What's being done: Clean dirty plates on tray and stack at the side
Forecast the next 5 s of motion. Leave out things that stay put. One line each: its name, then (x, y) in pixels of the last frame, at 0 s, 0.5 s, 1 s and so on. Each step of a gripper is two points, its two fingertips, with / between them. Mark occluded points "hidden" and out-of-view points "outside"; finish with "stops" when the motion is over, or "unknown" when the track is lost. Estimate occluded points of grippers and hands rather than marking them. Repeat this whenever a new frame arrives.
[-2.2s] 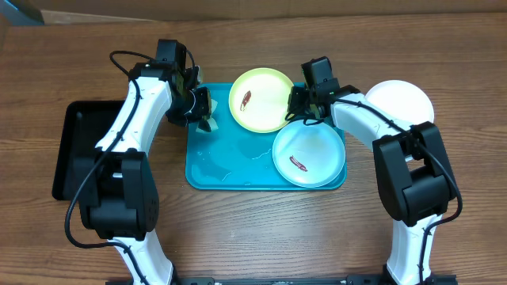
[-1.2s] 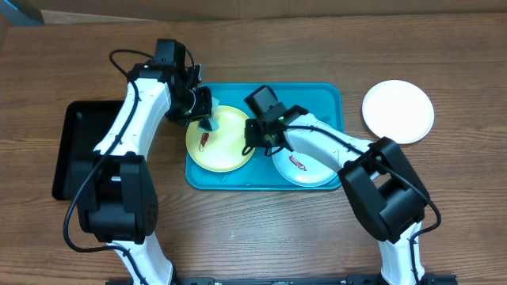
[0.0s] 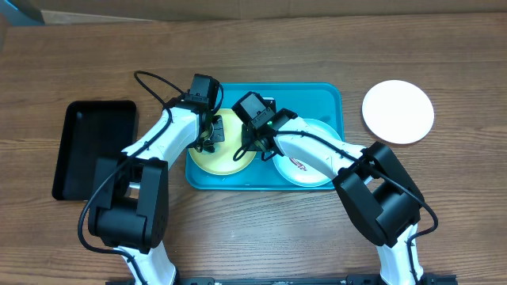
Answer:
yellow plate: (223, 142) (223, 142) (223, 142) (222, 142) (221, 143) (221, 143) (220, 144) (236, 117) (262, 72) (285, 66) (306, 70)
green sponge: (208, 145) (204, 127) (218, 141) (205, 149) (195, 150) (194, 151) (193, 151) (188, 136) (188, 121) (191, 118) (195, 118)
robot's left gripper: (204, 137)/(204, 137) (202, 118)/(202, 118) (219, 142)/(219, 142) (201, 149)/(201, 149) (192, 121)/(192, 121) (218, 138)/(218, 138) (193, 151)/(193, 151) (192, 112)/(192, 112) (184, 111)/(184, 111) (195, 109)/(195, 109) (197, 110)/(197, 110)
robot's right gripper: (258, 139)/(258, 139) (258, 139)/(258, 139) (259, 140)/(259, 140) (258, 140)/(259, 140) (257, 140)/(257, 140) (258, 140)/(258, 140) (256, 141)/(256, 141) (256, 124)/(256, 124) (289, 73)/(289, 73) (309, 52)/(309, 52) (311, 71)/(311, 71)

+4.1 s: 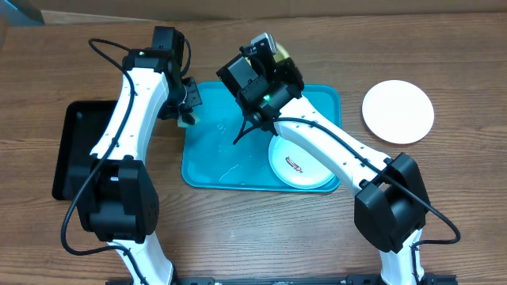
yellow plate: (268, 63) (289, 67) (311, 71) (346, 75) (400, 92) (399, 112) stops
light blue plate: (305, 154) (305, 154) (305, 154) (305, 154) (305, 154) (305, 154) (305, 154) (305, 154) (304, 154) (298, 151) (288, 146)
green sponge: (188, 118) (192, 118) (196, 118) (200, 118) stops
robot's left gripper: (185, 110)/(186, 110) (196, 110)/(196, 110) (197, 110)/(197, 110) (197, 110)/(197, 110) (198, 109)/(198, 109) stops
robot's right gripper: (295, 65)/(296, 65) (310, 52)/(310, 52) (316, 81)/(316, 81) (390, 78)/(390, 78) (431, 113)/(433, 115) (392, 114)/(411, 130) (334, 130)/(357, 135) (322, 157)/(345, 162) (317, 166)/(340, 171) (310, 166)/(330, 172) (294, 150)/(317, 153)

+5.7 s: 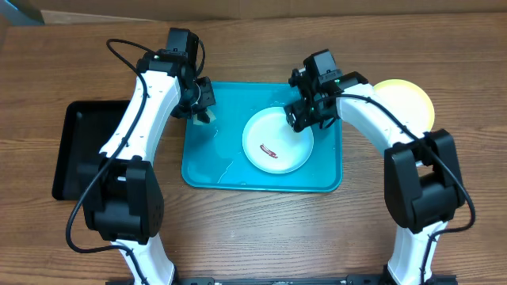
light blue plate: (278, 140) (278, 140) (278, 140) (265, 135) (252, 129) (243, 125) (241, 126) stops
green sponge: (204, 116) (204, 116) (204, 116) (214, 114) (224, 113) (233, 111) (231, 120) (227, 130) (231, 133) (235, 136) (221, 133)
robot's left gripper: (201, 107)/(201, 107) (201, 107)/(201, 107) (201, 108)/(201, 107) (202, 107)/(202, 107) (218, 104)/(218, 104) (232, 102)/(232, 102) (254, 124)/(254, 124) (222, 123)/(222, 123) (209, 109)/(209, 109) (234, 128)/(234, 128) (212, 134)/(212, 134)
robot's right gripper: (289, 121)/(315, 110) (292, 124)/(312, 113) (295, 129)/(311, 120) (304, 128)/(304, 128) (280, 133)/(280, 133) (276, 135)/(276, 135) stops

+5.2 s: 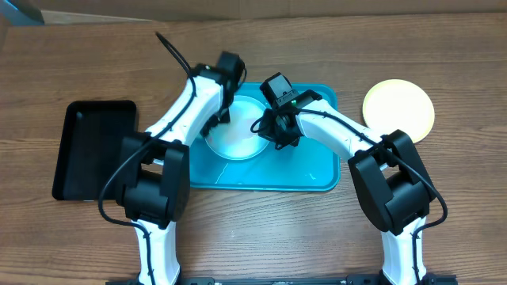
light blue plate: (238, 127) (238, 128) (238, 128) (248, 119) (263, 104) (295, 67) (307, 71) (314, 75) (339, 61) (322, 57) (316, 44)
green sponge: (211, 129) (229, 130) (220, 133) (200, 126) (184, 112) (199, 117) stops
robot's left gripper: (197, 122)/(198, 122) (231, 109)/(231, 109) (228, 127)/(228, 127) (184, 101)/(184, 101) (181, 104)/(181, 104) (195, 110)/(196, 110) stops
robot's right gripper: (272, 136)/(272, 136) (273, 136)/(273, 136) (273, 136)/(274, 137) (275, 137)/(275, 137) (299, 97)/(299, 97) (329, 61)/(329, 61) (323, 60)/(323, 60) (345, 74)/(345, 74) (384, 71)/(385, 71) (348, 49)/(348, 48) (345, 39)/(345, 39)

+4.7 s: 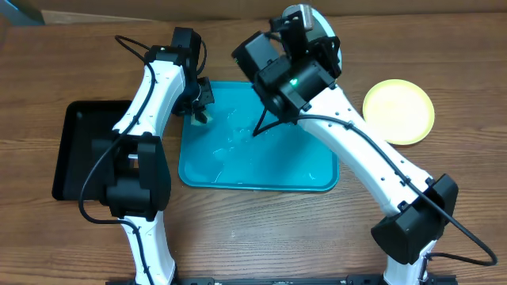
light blue plate: (312, 46) (318, 44) (305, 66) (409, 73) (405, 87) (400, 101) (398, 110) stops
green sponge: (200, 116) (201, 116) (201, 116) (201, 116) (202, 115) (202, 115) (205, 117) (171, 110) (115, 138) (99, 149) (96, 141)
robot's left gripper: (198, 109)/(198, 109) (198, 108)/(199, 108) (198, 108)/(199, 108) (199, 107)/(199, 107) (199, 107)/(199, 107) (200, 107)/(200, 107) (210, 104)/(210, 104) (171, 102)/(171, 102) (101, 133)/(101, 133) (87, 145)/(87, 145) (98, 148)/(108, 136)
robot's right gripper: (339, 45)/(339, 45) (337, 41)/(337, 41) (349, 61)/(349, 61) (446, 90)/(446, 91) (437, 120)/(437, 120) (421, 110)/(446, 127) (358, 99)/(385, 117) (293, 108)/(324, 114) (286, 108)/(318, 112) stops

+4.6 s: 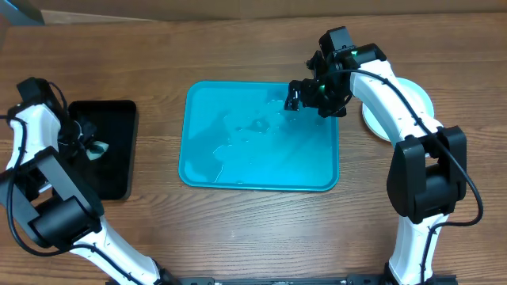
green sponge: (97, 150) (95, 139) (93, 129) (105, 144) (111, 148) (113, 145) (114, 145) (114, 147) (114, 151) (115, 152) (116, 154)
robot's left gripper: (91, 144)/(91, 144) (101, 146)/(106, 140) (88, 125)/(89, 124) (101, 148)/(109, 139) (87, 139)/(100, 126) (104, 147)/(109, 142) (93, 149)/(111, 130) (97, 147)/(111, 133) (98, 149)/(110, 135) (96, 163)/(121, 137) (111, 153)/(113, 152)

